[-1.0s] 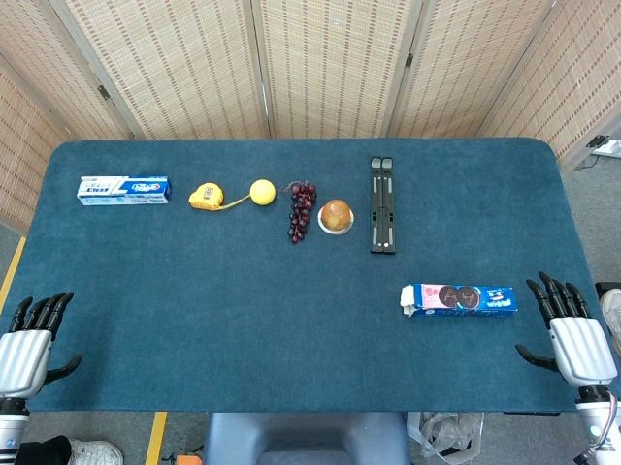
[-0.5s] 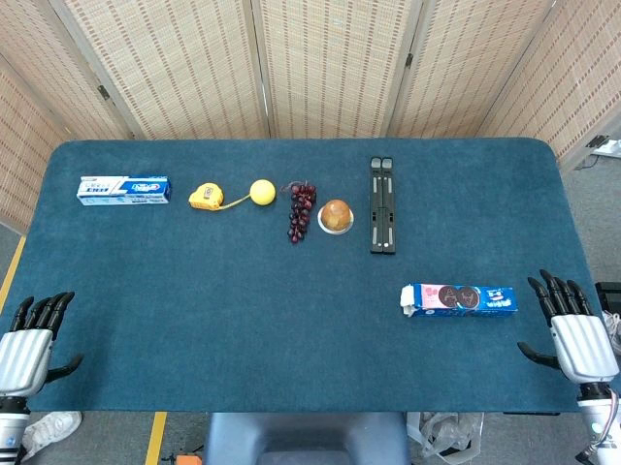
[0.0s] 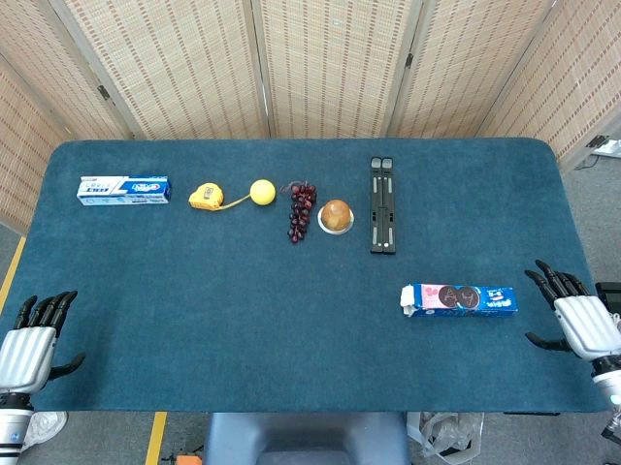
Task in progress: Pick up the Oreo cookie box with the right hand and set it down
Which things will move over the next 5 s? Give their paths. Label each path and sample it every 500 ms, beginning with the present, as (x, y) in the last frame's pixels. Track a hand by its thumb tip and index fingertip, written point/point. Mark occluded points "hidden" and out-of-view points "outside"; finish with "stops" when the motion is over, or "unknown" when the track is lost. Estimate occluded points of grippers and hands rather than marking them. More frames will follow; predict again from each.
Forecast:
blue and pink Oreo box: (459, 300) (459, 300) (459, 300) (459, 300) (461, 296) (460, 286) (468, 273) (462, 244) (471, 224) (454, 242) (416, 281)
small blue cookie packet: hidden hidden hidden hidden hidden hidden hidden (415, 269) (408, 254) stops
left robot hand: (84, 354)/(77, 292) (84, 353)/(77, 290) (84, 353)/(77, 290) (84, 353)/(77, 291) (84, 353)/(77, 291) (87, 352)/(80, 291) (89, 351)/(83, 290) (91, 351)/(85, 289) stops
right robot hand: (526, 334)/(525, 271) (509, 320)/(502, 276) (506, 318)/(499, 281) (501, 316)/(495, 283) (504, 315)/(501, 286) (503, 298)/(500, 270) (513, 281)/(504, 253) (507, 252)/(493, 221) (511, 239)/(499, 204) (496, 256)/(485, 219) (466, 292)/(450, 246)

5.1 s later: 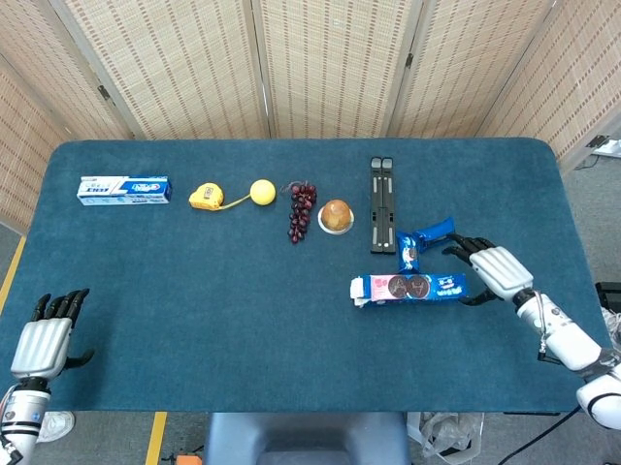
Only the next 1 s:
right robot hand: (460, 299)/(442, 252) (499, 310)/(491, 246) (519, 335)/(531, 272)

